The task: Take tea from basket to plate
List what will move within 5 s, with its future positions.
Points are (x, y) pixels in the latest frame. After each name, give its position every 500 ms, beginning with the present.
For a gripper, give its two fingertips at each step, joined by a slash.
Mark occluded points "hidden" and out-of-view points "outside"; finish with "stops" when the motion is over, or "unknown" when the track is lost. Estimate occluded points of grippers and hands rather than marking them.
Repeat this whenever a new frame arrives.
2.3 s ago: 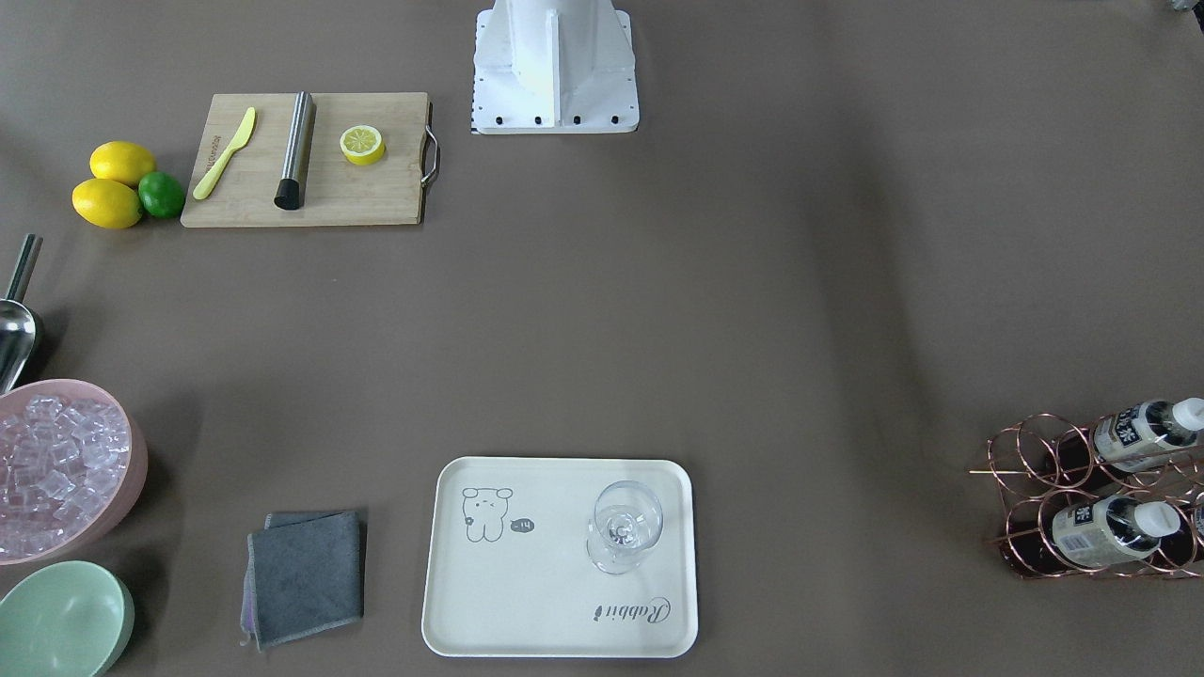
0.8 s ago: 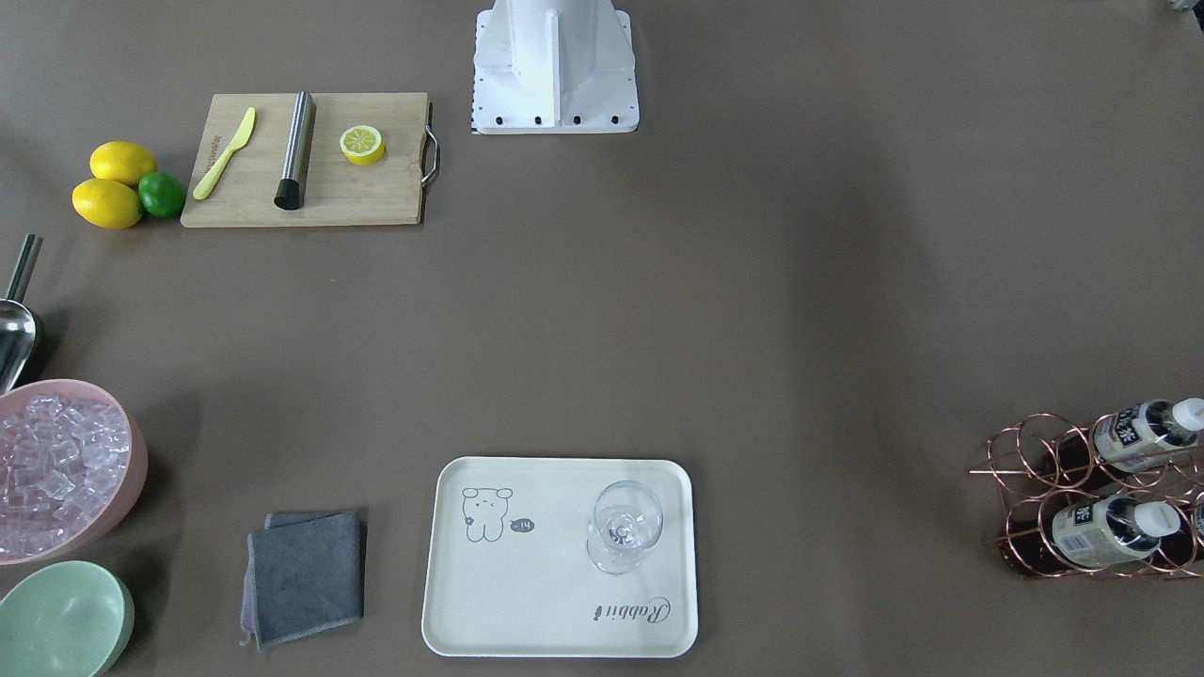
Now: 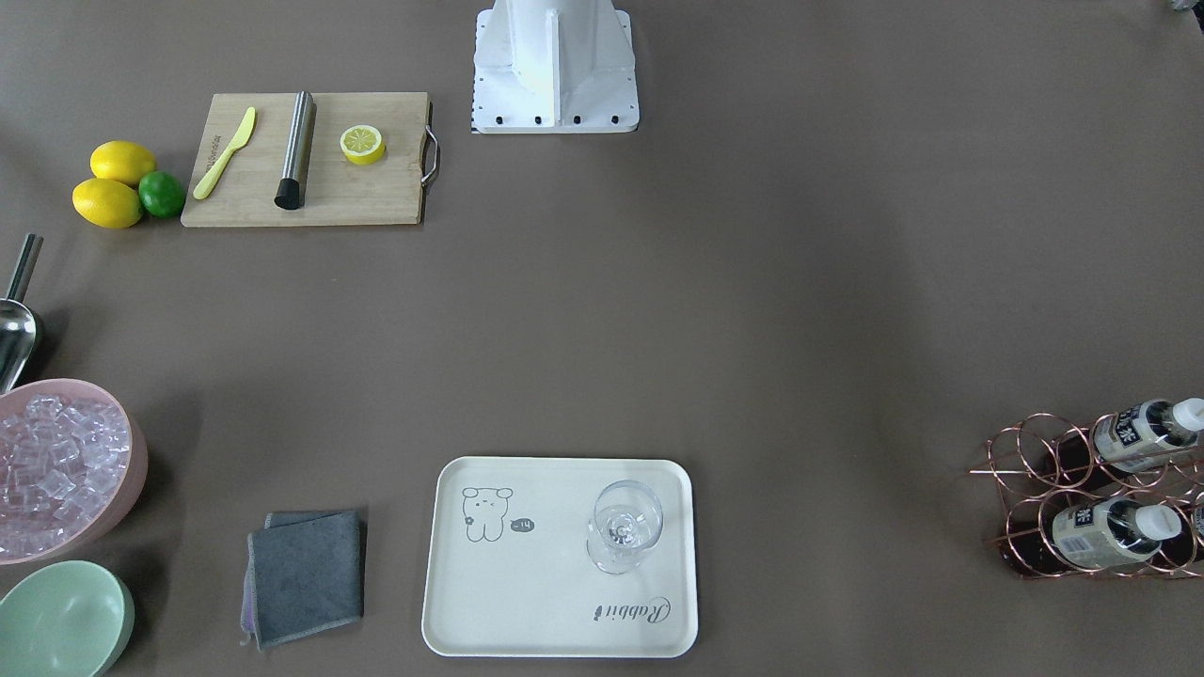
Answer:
copper wire basket: (1117, 496) (1117, 496) (1117, 496) (1117, 496) (1117, 496) (1106, 487) (1043, 432) (980, 377) (915, 350) (794, 296) (690, 250)
tea bottle with white cap: (1089, 534) (1089, 534) (1089, 534) (1090, 535) (1092, 535) (1079, 526) (1000, 472) (921, 417) (851, 386) (729, 331) (626, 285)
tea bottle with white cap: (1125, 440) (1125, 440) (1125, 440) (1125, 440) (1125, 440) (1113, 431) (1049, 382) (984, 333) (921, 310) (803, 261) (697, 216)
tea bottle with white cap: (1197, 532) (1197, 532) (1197, 532) (1197, 532) (1197, 532) (1186, 523) (1129, 471) (1072, 418) (1008, 391) (881, 338) (770, 288)
robot's left gripper: outside outside outside outside outside outside outside (1164, 318)/(1152, 296) (947, 238)/(941, 218) (779, 182)/(775, 163) (675, 136)/(671, 119)

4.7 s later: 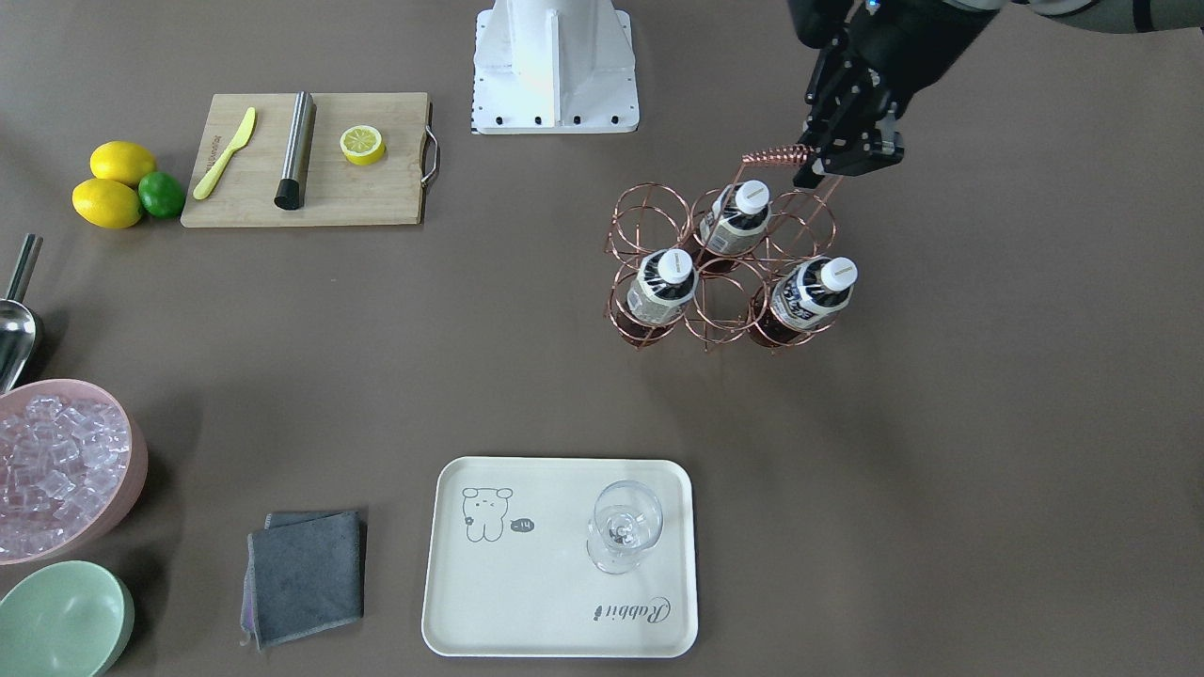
copper wire basket: (720, 259) (672, 244) (623, 229) (591, 220) stops
tea bottle with white cap: (657, 295) (607, 278) (558, 261) (525, 252) stops
tea bottle with white cap: (730, 226) (677, 211) (624, 196) (589, 188) (590, 192) (591, 197) (592, 188) stops
tea bottle with white cap: (803, 301) (751, 280) (698, 259) (662, 246) (663, 251) (664, 255) (664, 241) stops
robot's left gripper: (733, 162)/(729, 144) (654, 127)/(650, 110) (614, 111)/(611, 95) (610, 120)/(607, 103) (612, 129)/(609, 112) (610, 136)/(607, 120) stops
robot's right gripper: outside outside outside outside (18, 380)/outside (174, 359)/(86, 413) (357, 299)/(283, 359) (472, 227)/(405, 282) (530, 201)/(466, 252) (548, 199)/(492, 244) (554, 199)/(499, 242)

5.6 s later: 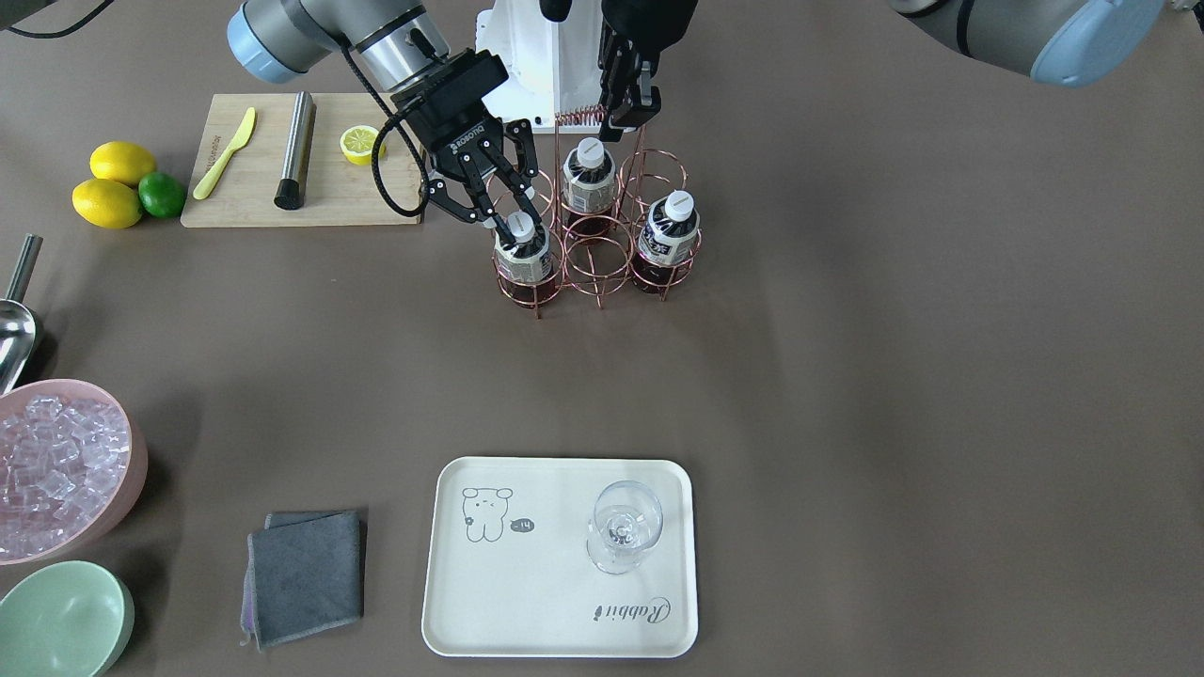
copper wire basket: (595, 222) (594, 222) (593, 222) (595, 222) (596, 222) (596, 223) (596, 224) (602, 235) (613, 254) (624, 273) (691, 296)
tea bottle with white cap: (525, 256) (523, 248) (521, 240) (492, 236) (466, 259) (463, 362) (460, 466) (464, 517) (472, 531) (481, 544) (487, 542)
tea bottle with white cap: (587, 188) (586, 188) (585, 188) (588, 188) (591, 188) (592, 187) (594, 186) (602, 197) (615, 217) (629, 237) (699, 258)
tea bottle with white cap: (664, 239) (664, 238) (664, 237) (664, 240) (664, 243) (665, 243) (666, 243) (675, 255) (691, 277) (708, 299) (782, 327)
robot's left gripper: (609, 144)/(606, 129) (609, 144)/(606, 129) (610, 145)/(607, 130) (610, 145)/(607, 130) (611, 146)/(608, 131) (617, 151)/(614, 136) (619, 153)/(615, 138) (622, 156)/(619, 141) (638, 165)/(634, 150) (683, 186)/(677, 170) (792, 239)/(785, 222)
robot's right gripper: (538, 228)/(516, 245) (540, 225)/(517, 242) (533, 200)/(508, 219) (509, 169)/(479, 191) (412, 285)/(374, 308) (408, 452)/(369, 477) (455, 483)/(420, 505) (481, 523)/(448, 544) (488, 531)/(456, 551) (492, 529)/(460, 549) (510, 511)/(441, 553)

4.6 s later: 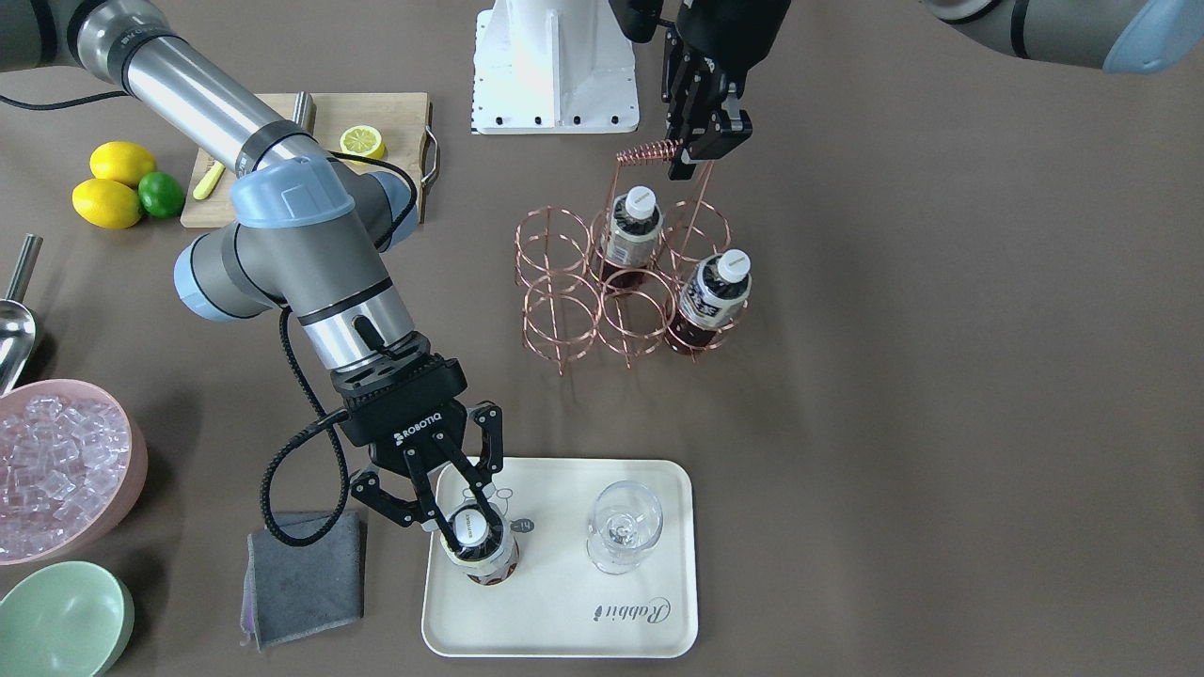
copper wire basket: (625, 275) (699, 298) (821, 358) (967, 436) (1113, 514) (1120, 513) (1108, 517) (1099, 521) stops
tea bottle with white cap: (630, 239) (707, 260) (834, 315) (987, 388) (1139, 461) (1141, 465) (1126, 475) (1119, 482) stops
tea bottle with white cap: (709, 301) (791, 330) (912, 391) (1055, 469) (1198, 546) (1198, 546) (1185, 559) (1178, 567) stops
robot's left gripper: (690, 189)/(683, 173) (810, 247)/(802, 229) (1012, 316)/(998, 295) outside outside outside outside outside outside outside outside
robot's right gripper: (492, 529)/(460, 549) (512, 508)/(439, 553) (503, 477)/(405, 532) (218, 486)/(67, 531) outside outside outside outside stops

